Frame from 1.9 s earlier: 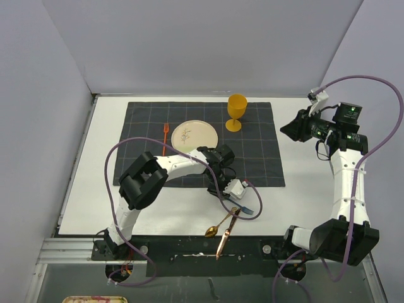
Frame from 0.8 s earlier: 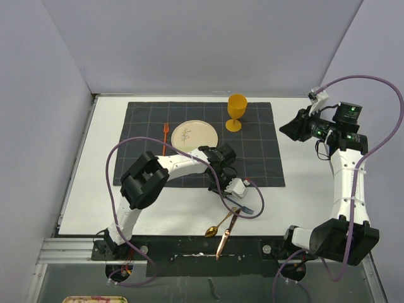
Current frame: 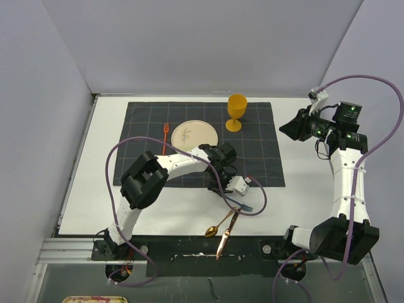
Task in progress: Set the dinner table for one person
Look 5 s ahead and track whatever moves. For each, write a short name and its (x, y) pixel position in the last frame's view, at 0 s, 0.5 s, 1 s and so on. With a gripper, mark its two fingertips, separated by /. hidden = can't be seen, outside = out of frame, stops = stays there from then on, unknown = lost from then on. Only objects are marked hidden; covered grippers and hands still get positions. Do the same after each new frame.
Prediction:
blue fork: (237, 203) (237, 197) (227, 174) (191, 140) (163, 125) hidden hidden (153, 133) (155, 135) (156, 136) (157, 138)
robot's left gripper: (224, 196)/(223, 197) (223, 194)/(223, 195) (222, 173)/(222, 174) (182, 137)/(183, 138) (160, 133)/(162, 134) (152, 140)/(153, 140) (153, 140)/(155, 140) (151, 140)/(153, 140) (153, 142)/(154, 142) (153, 143)/(154, 144) (153, 146)/(154, 146)

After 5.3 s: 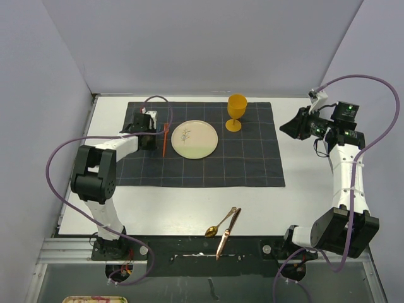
robot's left gripper: (153, 147)/(154, 147) (155, 145)/(156, 146) (155, 147)/(157, 147) (155, 146)/(157, 146) (156, 147)/(157, 147) (154, 147)/(159, 147) (153, 147)/(159, 147) (153, 145)/(159, 145) (152, 131)/(156, 132) (140, 117)/(143, 117) (118, 132)/(122, 133)
robot's right gripper: (281, 128)/(283, 127) (281, 128)/(283, 127) (280, 128)/(283, 127) (281, 127)/(283, 126) (280, 127)/(283, 126) (280, 126)/(282, 125) (280, 126)/(282, 125) (280, 126)/(282, 125) (279, 126)/(281, 125) (263, 153)/(265, 150) (259, 172)/(262, 168)

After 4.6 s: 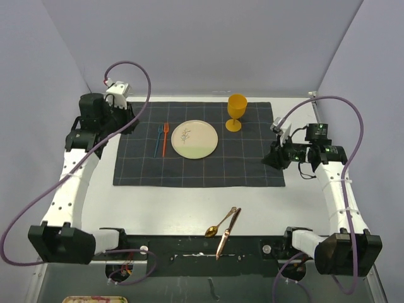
robot's left gripper: (136, 120)/(139, 120) (115, 141)/(120, 142) (111, 157)/(117, 158) (96, 155)/(103, 155) (87, 156)/(94, 155) (87, 155)/(94, 154) (89, 155)/(96, 154) (89, 155)/(97, 154) (91, 154)/(99, 153) (95, 153)/(103, 153) (97, 154)/(105, 153)
robot's right gripper: (262, 161)/(264, 157) (256, 177)/(259, 173) (243, 188)/(244, 183) (228, 197)/(228, 191) (223, 213)/(222, 208) (224, 218)/(223, 213) (225, 222)/(223, 218) (222, 223)/(221, 219) (221, 223)/(220, 220) (219, 225)/(219, 223) (220, 225)/(219, 224)

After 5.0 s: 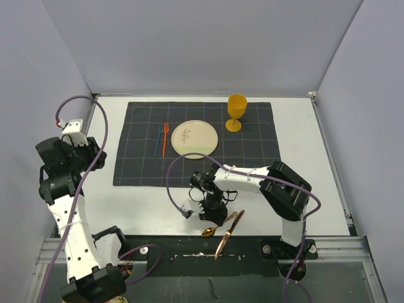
gold spoon: (218, 225) (208, 212) (207, 199) hidden hidden hidden hidden hidden hidden hidden hidden
robot's left gripper: (97, 154)/(105, 153) (98, 153)/(106, 152) (102, 151)/(110, 151) (111, 147)/(117, 146) (138, 148)/(141, 147) (151, 140)/(154, 136) (169, 127)/(170, 122) (179, 127)/(180, 122) (182, 127)/(183, 122) stops
robot's right gripper: (220, 225)/(219, 224) (209, 214)/(209, 212) (209, 204)/(209, 202) (203, 173)/(203, 172) (205, 145)/(205, 143) (205, 141)/(206, 139) (206, 139)/(206, 138) (206, 137)/(207, 136) (209, 132)/(209, 130) (213, 129)/(213, 127) (207, 130)/(207, 128)

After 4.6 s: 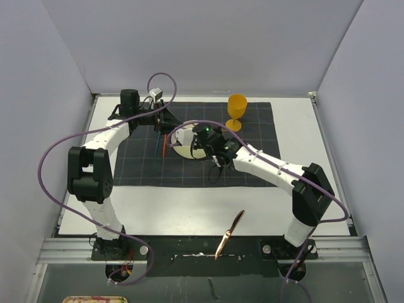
robot's left gripper: (182, 129)/(183, 125) (187, 127)/(188, 123) (189, 128)/(191, 124) (191, 129)/(192, 125) (192, 129)/(192, 127) stops
robot's right gripper: (212, 129)/(212, 128) (205, 129)/(206, 128) (204, 130)/(204, 128) (202, 128)/(202, 126) (202, 126)/(202, 124) (202, 125)/(202, 123) (202, 125)/(202, 123) (202, 125)/(202, 123) (198, 127)/(199, 121) (189, 132)/(191, 123) (210, 130)/(212, 120)

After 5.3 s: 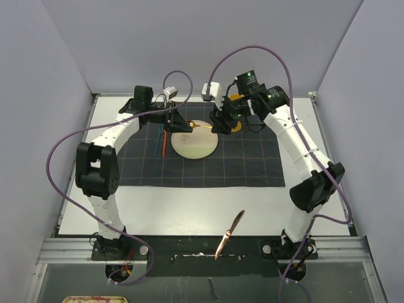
gold spoon: (205, 126) (206, 129) (206, 128) (206, 127) (206, 128) (205, 129) (205, 130) (214, 137) (231, 132) (247, 142) (250, 147)
robot's left gripper: (192, 130)/(193, 129) (194, 133)/(194, 132) (196, 132)/(196, 132) (196, 131)/(196, 131) (196, 132)/(196, 132) (195, 133)/(197, 131) (183, 121)/(185, 118) (165, 123)/(167, 123) (159, 129)/(161, 128) (160, 127)/(162, 127) (163, 128)/(164, 128)
robot's right gripper: (212, 131)/(214, 121) (215, 134)/(217, 124) (214, 132)/(216, 122) (215, 130)/(215, 128) (214, 132)/(215, 129) (211, 133)/(212, 130) (212, 134)/(213, 132) (220, 145)/(222, 144) (231, 139)/(233, 139) (247, 149)/(250, 149) (249, 152)/(252, 153)

